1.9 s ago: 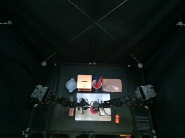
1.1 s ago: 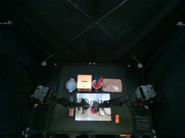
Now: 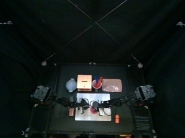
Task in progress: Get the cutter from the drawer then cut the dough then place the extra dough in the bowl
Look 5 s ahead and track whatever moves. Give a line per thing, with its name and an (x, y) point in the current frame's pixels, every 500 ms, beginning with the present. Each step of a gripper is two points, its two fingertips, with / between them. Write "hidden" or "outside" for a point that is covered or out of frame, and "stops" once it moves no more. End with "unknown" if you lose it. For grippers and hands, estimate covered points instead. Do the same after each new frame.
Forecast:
left gripper: (90, 107)/(90, 106) (90, 107)/(90, 106) (90, 107)/(90, 106) (91, 109)/(91, 108) (91, 112)/(92, 109) (92, 112)/(92, 109) (92, 113)/(92, 108) (93, 111)/(93, 109) stops

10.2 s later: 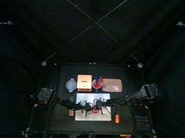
pink dough: (96, 109) (94, 109) (93, 108) (93, 108) (93, 108) (93, 108) (92, 107) (90, 101) (79, 83) (73, 82) (71, 84)
small round dough cutter: (96, 108) (100, 104) (104, 103) stops
left gripper: (93, 110)/(93, 109) (91, 110)/(91, 108) (89, 109)/(89, 108) (89, 109)/(89, 107) (89, 108)/(89, 107) (89, 108)/(89, 107) (89, 107)/(89, 106) (86, 102)/(86, 101) (76, 82)/(75, 81) (72, 81)/(72, 79) (72, 83)/(71, 80)
right gripper: (96, 109)/(96, 107) (101, 105)/(101, 102) (104, 104)/(104, 102) stops

